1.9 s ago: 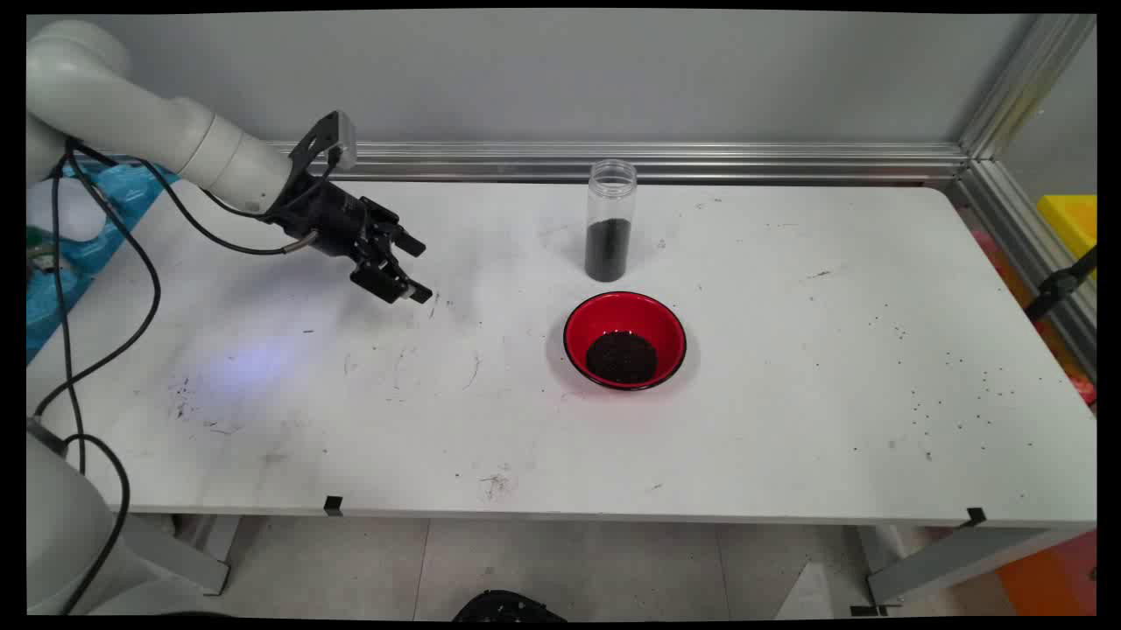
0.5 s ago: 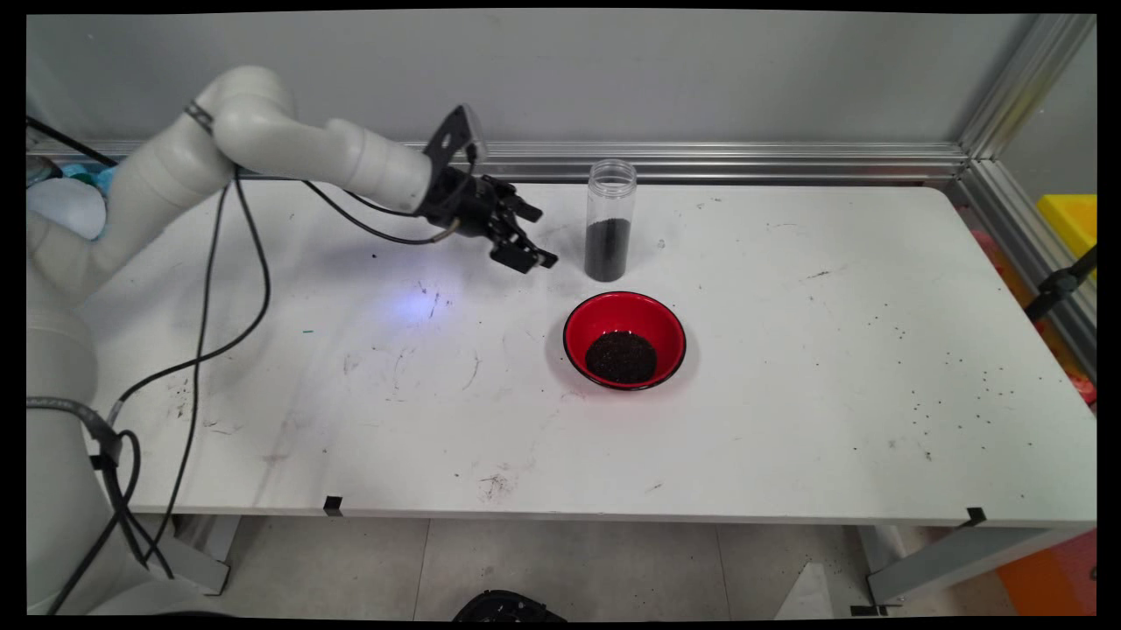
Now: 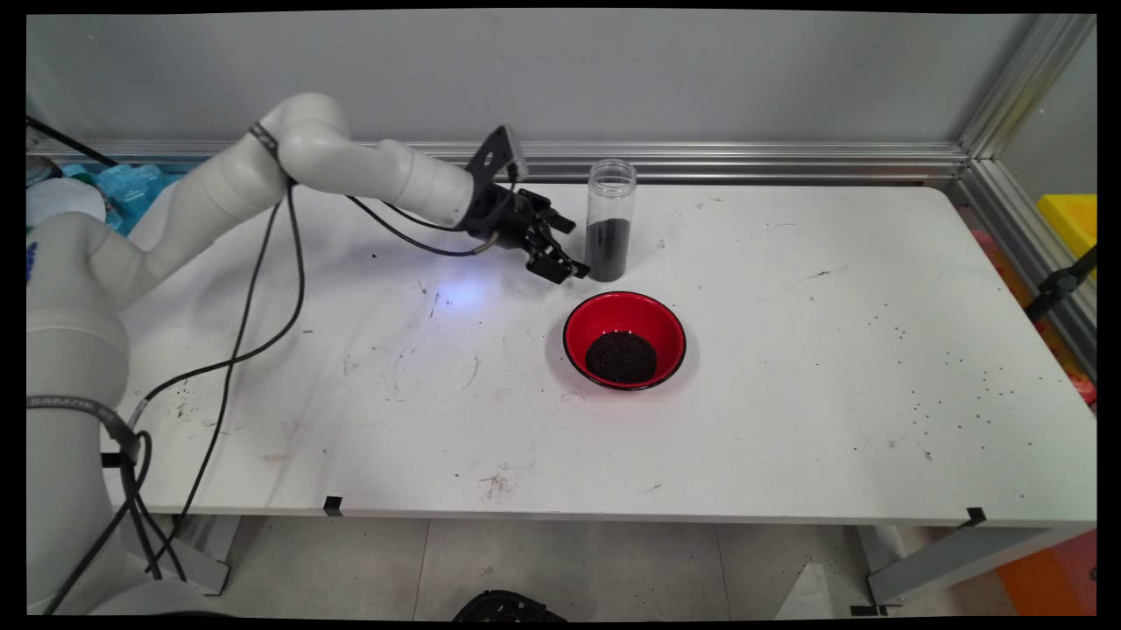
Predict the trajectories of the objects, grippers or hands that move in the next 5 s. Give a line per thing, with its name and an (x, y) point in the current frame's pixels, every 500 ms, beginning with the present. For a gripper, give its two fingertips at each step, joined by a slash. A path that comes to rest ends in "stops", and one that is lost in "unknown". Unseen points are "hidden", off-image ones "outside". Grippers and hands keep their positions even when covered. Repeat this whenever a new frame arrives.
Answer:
clear bottle with dark beans: (609, 220) (609, 220) (611, 220) (615, 217) (607, 196) (599, 171) (594, 156) (595, 164) (601, 179) (611, 197) (614, 214)
black robot gripper: (589, 271)/(575, 227) (607, 276)/(596, 232) (620, 278)/(611, 236) (627, 273)/(618, 238) (621, 255)/(613, 220) (614, 234)/(607, 197) (607, 218)/(601, 175) (604, 214)/(600, 157) (605, 212)/(610, 148) (608, 213)/(631, 155) (606, 212)/(640, 164)

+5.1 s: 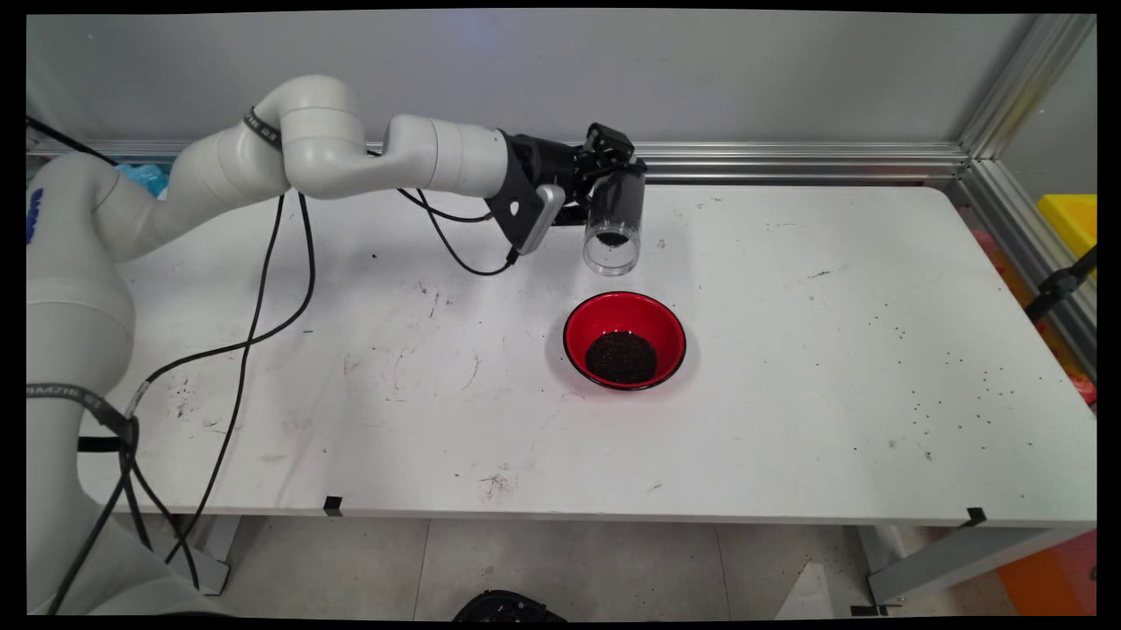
clear bottle with dark beans: (615, 219) (622, 221) (629, 222) (636, 225) (638, 236) (642, 246) (646, 250) (645, 250) (644, 249) (641, 244) (635, 223)
black robot gripper: (606, 212)/(643, 166) (616, 209)/(650, 165) (625, 207)/(657, 164) (634, 205)/(664, 163) (638, 215)/(670, 174) (644, 221)/(678, 179) (649, 224)/(684, 182) (646, 225)/(677, 184) (642, 227)/(671, 186) (638, 228)/(662, 186) (629, 230)/(641, 180)

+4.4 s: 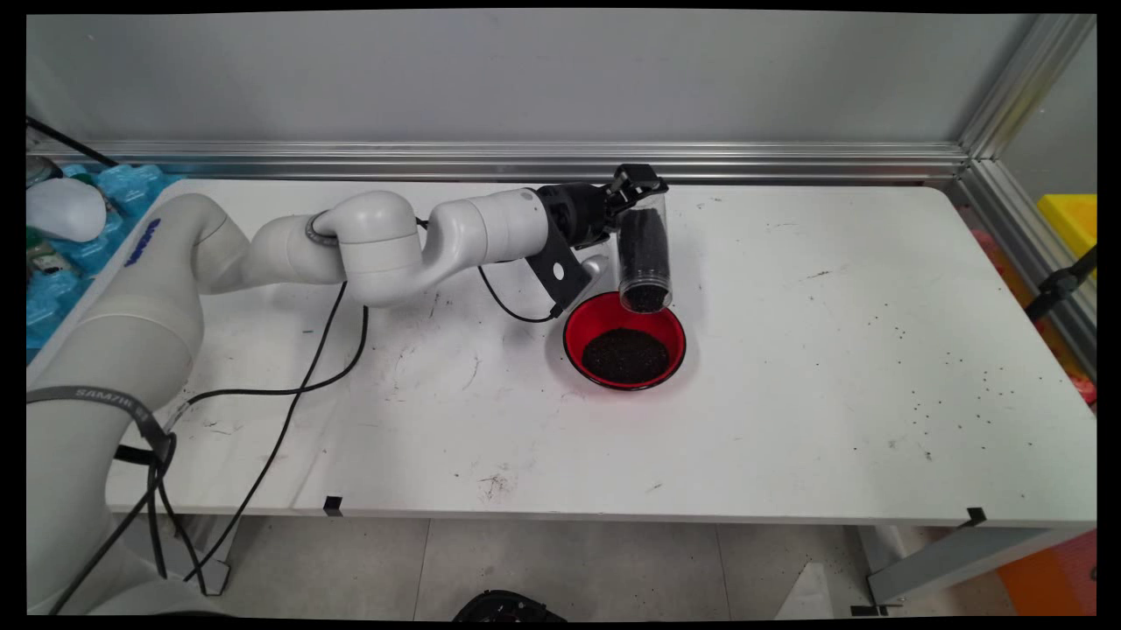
clear bottle with dark beans: (643, 248) (636, 227) (629, 206) (618, 185) (589, 170) (550, 173) (513, 171) (510, 169) (545, 159) (565, 162) (571, 182)
black robot gripper: (639, 227)/(666, 187) (631, 229)/(645, 182) (622, 231)/(624, 176) (610, 232)/(604, 173) (586, 232)/(582, 181) (552, 239)/(549, 196) (518, 243)/(517, 205) (519, 239)/(512, 202) (557, 226)/(550, 193) (582, 226)/(572, 192) (583, 243)/(576, 208)

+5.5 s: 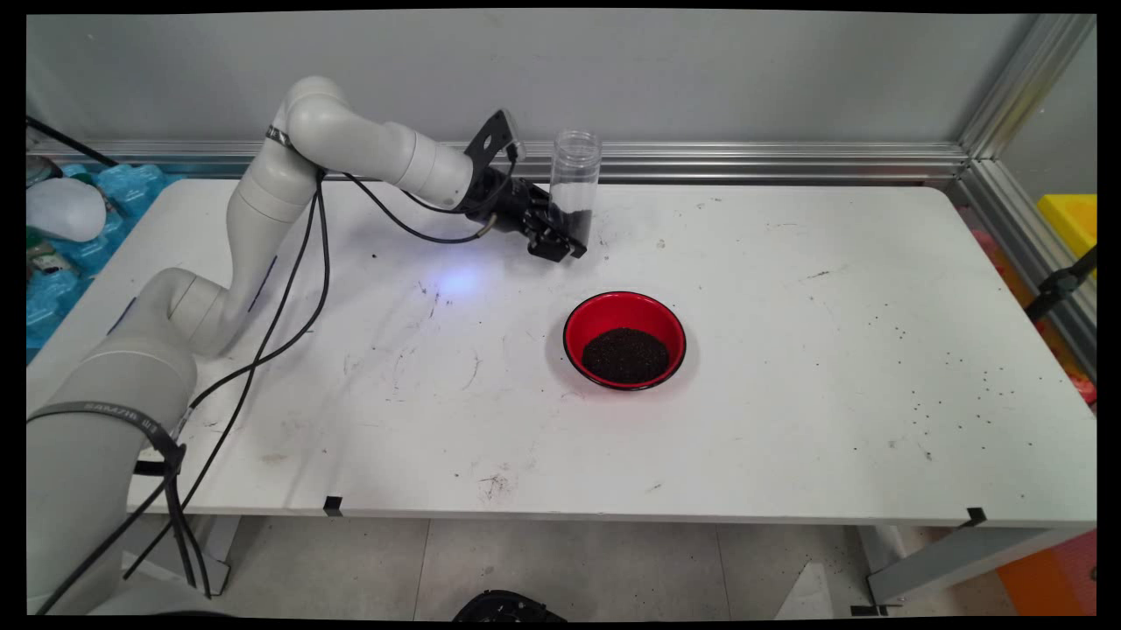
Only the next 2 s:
clear bottle with dark beans: (573, 193) (578, 199) (584, 205) (589, 211) (592, 215)
black robot gripper: (583, 252)/(578, 217) (588, 259)/(581, 224) (594, 263)/(587, 228) (598, 268)/(591, 233) (603, 271)/(595, 236)

